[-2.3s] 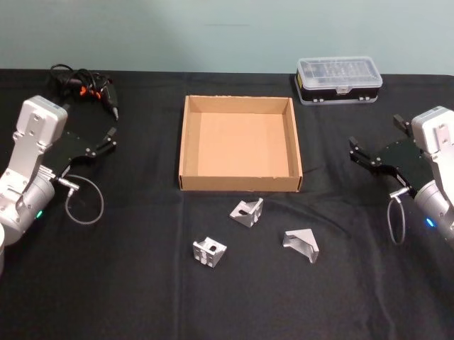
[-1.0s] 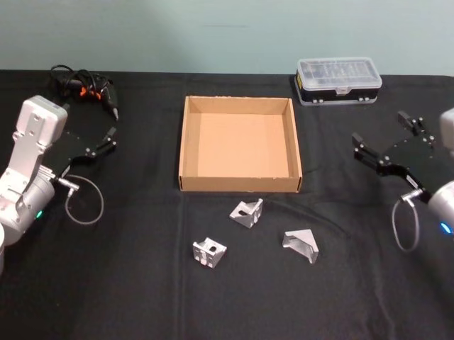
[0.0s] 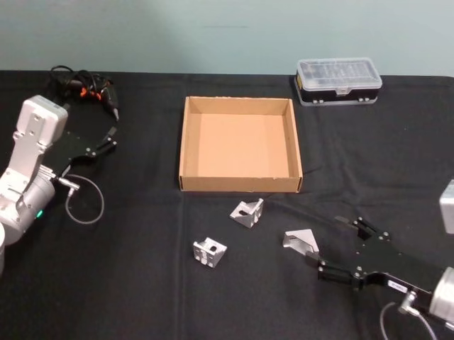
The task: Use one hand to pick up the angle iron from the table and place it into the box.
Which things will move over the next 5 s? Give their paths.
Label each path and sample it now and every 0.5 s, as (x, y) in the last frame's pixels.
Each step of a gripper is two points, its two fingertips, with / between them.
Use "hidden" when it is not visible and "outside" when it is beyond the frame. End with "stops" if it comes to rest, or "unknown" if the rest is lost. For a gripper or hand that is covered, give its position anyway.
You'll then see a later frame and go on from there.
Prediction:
silver metal angle bracket: (302, 244) (302, 244) (302, 244) (302, 244) (300, 242) (300, 242) (298, 242) (287, 203) (274, 154) (261, 106) (254, 115)
robot's right gripper: (309, 258)/(337, 223) (298, 256)/(327, 227) (288, 255)/(317, 227) (280, 254)/(308, 225) (280, 253)/(308, 225) (285, 246)/(302, 230) (290, 243)/(299, 234) (290, 230)/(299, 222) (283, 162)/(292, 154) (255, 109)/(264, 102) (243, 116)/(252, 110)

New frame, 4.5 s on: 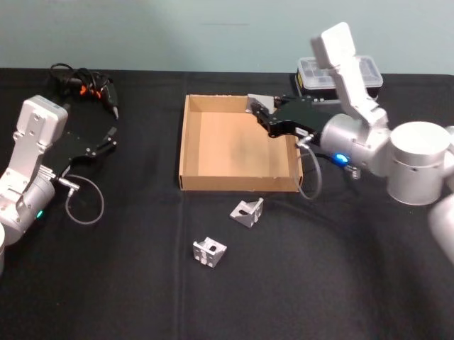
silver metal angle bracket: (261, 106) (254, 115) (246, 125) (240, 133) (238, 136) stops
robot's right gripper: (255, 109)/(264, 102) (243, 116)/(252, 110) (238, 129)/(247, 123) (237, 135)/(245, 129) (232, 137)/(249, 125) (226, 141)/(256, 120) (223, 130)/(254, 110) (239, 127)/(271, 105) (266, 204)/(296, 176) (259, 235)/(289, 204) (245, 232)/(277, 204)

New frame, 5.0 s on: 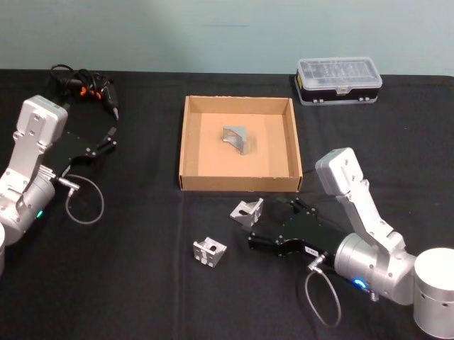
silver metal angle bracket: (248, 212) (248, 212) (248, 213) (248, 208) (251, 184) (254, 159) (260, 135) (276, 112) (270, 118) (267, 125) (265, 131)
robot's right gripper: (245, 232)/(277, 204) (236, 227)/(268, 201) (233, 227)/(265, 202) (238, 222)/(259, 205) (242, 219)/(257, 207) (241, 204)/(257, 193) (255, 128)/(272, 119) (270, 107)/(287, 99) (263, 121)/(280, 114) (260, 129)/(275, 121) (257, 131)/(275, 122)

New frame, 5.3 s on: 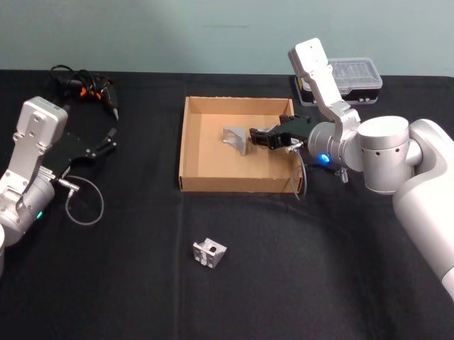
robot's right gripper: (253, 133)/(280, 120) (251, 135)/(284, 118) (245, 110)/(280, 93) (234, 174)/(265, 152) (214, 262)/(238, 223) (197, 281)/(223, 240) (191, 273)/(218, 233) (194, 267)/(222, 229) (195, 264)/(219, 232) (202, 255)/(212, 241) (208, 249)/(210, 246)

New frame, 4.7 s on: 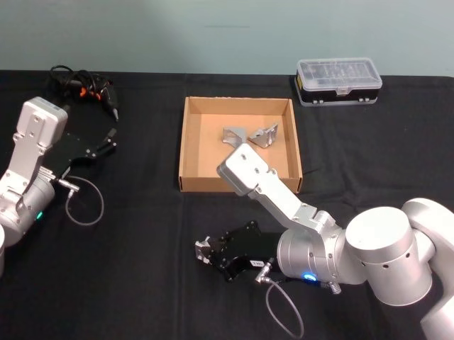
silver metal angle bracket: (209, 251) (211, 251) (207, 200) (236, 137) (250, 147) (252, 151) (252, 158) (252, 166) stops
robot's right gripper: (205, 252)/(211, 244) (208, 249)/(210, 246) (208, 198)/(211, 195) (235, 134)/(238, 132) (246, 145)/(249, 143) (248, 149)/(250, 148) (241, 152)/(254, 144) (232, 157)/(262, 138) (237, 133)/(275, 111) (262, 147)/(303, 128) (262, 151)/(303, 132)

